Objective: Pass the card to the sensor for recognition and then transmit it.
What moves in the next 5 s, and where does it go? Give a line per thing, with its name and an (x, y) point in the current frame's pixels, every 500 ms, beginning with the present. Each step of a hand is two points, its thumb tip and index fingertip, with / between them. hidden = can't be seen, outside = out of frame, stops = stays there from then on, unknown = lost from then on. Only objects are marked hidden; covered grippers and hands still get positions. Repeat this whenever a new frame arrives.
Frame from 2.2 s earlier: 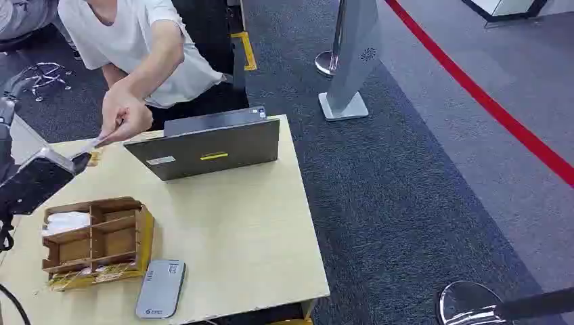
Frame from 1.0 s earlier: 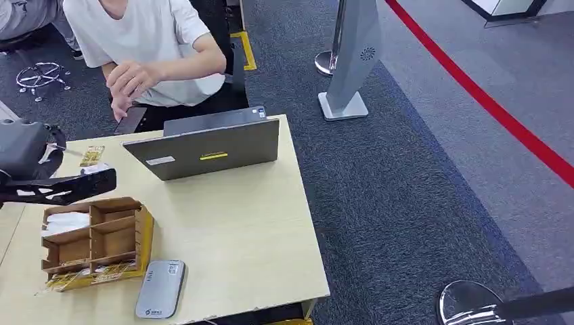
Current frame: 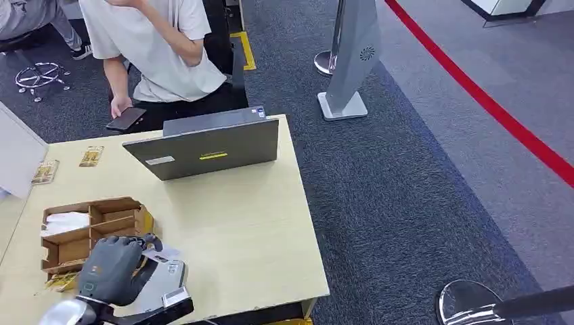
white card: (161, 254) (168, 266) (167, 273) (158, 249) (124, 180) (33, 100) (30, 96) hidden (37, 185) (73, 182) (116, 158)
robot hand: (152, 260)/(159, 247) (161, 271)/(166, 259) (160, 278)/(165, 268) (151, 256)/(155, 244) (115, 188)/(119, 174) (24, 106)/(23, 94) (42, 123)/(15, 76) (58, 138)/(11, 70) (70, 193)/(32, 122) (80, 279)/(67, 212) (90, 299)/(82, 234)
human hand on the right: (112, 3)/(104, 0) (110, 4)/(100, 0) (107, 3)/(95, 0) (104, 3)/(91, 0) (104, 22)/(94, 22) (114, 109)/(112, 126) (53, 120)/(45, 120) (49, 163)/(36, 166) (36, 181)/(38, 189) (64, 180)/(72, 187) (108, 157)/(114, 164)

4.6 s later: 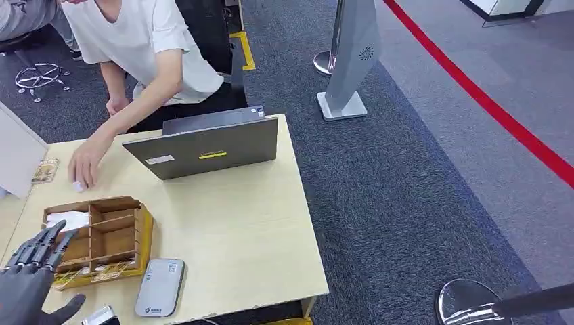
white card: (82, 181) (125, 152) stops
small yellow packet: (113, 271) (113, 271) (113, 271) (113, 271) (113, 271) (113, 271) (113, 271) (113, 271) (113, 270) (105, 256) (61, 169)
robot hand: (82, 297)/(74, 231) (91, 299)/(84, 234) (110, 296)/(105, 234) (118, 294)/(112, 233) (119, 293)/(110, 233) (118, 292)/(109, 234) (118, 291)/(108, 234) (121, 284)/(112, 237) (118, 277)/(114, 252) (112, 259)/(109, 248) (66, 173)/(67, 161)
human hand on the left: (117, 111)/(110, 116) (119, 114)/(115, 119) (122, 114)/(115, 119) stops
human hand on the right: (72, 179)/(80, 186) (117, 152)/(123, 159) (119, 150)/(124, 158) (138, 134)/(144, 140) (169, 108)/(177, 110) (204, 109)/(211, 113) (206, 84)/(207, 88) (116, 3)/(106, 3) (111, 2)/(101, 1) (110, 3)/(100, 1) (100, 69)/(97, 79)

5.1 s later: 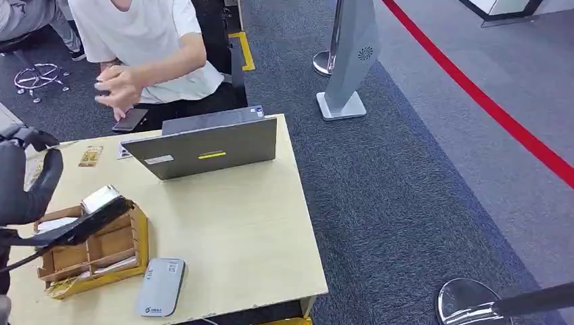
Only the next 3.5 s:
small yellow packet: (51, 149) (37, 78) (97, 111) (118, 134) (93, 135) (80, 160) (83, 229) (109, 269)
robot hand: (55, 153)/(56, 141) (35, 83)/(31, 73) (60, 131)/(22, 78) (74, 159)/(17, 81) outside outside outside outside
human hand on the left: (124, 116)/(117, 121) (123, 114)/(116, 118) (121, 115)/(115, 119) (115, 115)/(107, 120) (108, 115)/(96, 120) outside outside (111, 113)/(107, 119)
human hand on the right: (97, 86)/(96, 99) (39, 84)/(30, 68) (96, 106)/(91, 97) (116, 122)/(113, 120) (97, 126)/(95, 131) (84, 152)/(93, 161) (71, 224)/(88, 236) (82, 275)/(93, 289)

